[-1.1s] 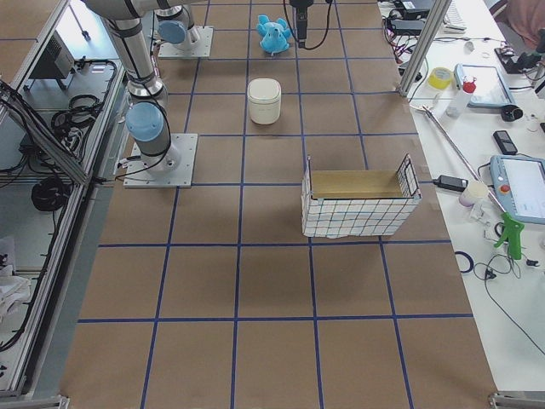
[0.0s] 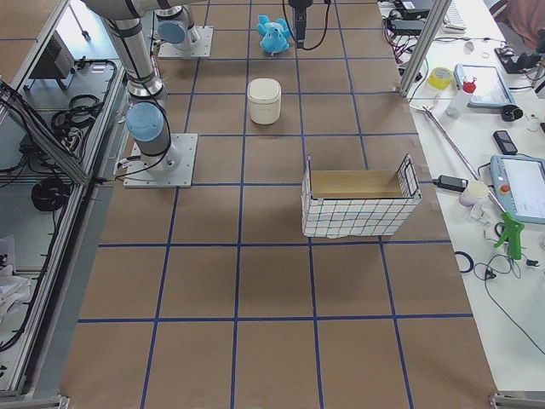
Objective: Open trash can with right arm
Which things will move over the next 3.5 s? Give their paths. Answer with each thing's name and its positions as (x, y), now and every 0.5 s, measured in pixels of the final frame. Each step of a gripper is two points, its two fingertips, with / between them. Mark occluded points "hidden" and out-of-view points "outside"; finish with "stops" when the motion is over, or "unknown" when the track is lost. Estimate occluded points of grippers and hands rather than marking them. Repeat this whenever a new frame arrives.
cream trash can lid: (264, 88) (264, 88) (264, 88) (264, 88) (264, 87) (263, 84) (263, 80) (263, 75)
black robot gripper: (300, 48)/(300, 46) (298, 51)/(298, 49) (287, 66)/(287, 63) (276, 80)/(277, 78) (269, 89)/(270, 88) (271, 86)/(272, 84) (274, 80)/(275, 78) (286, 57)/(286, 55)

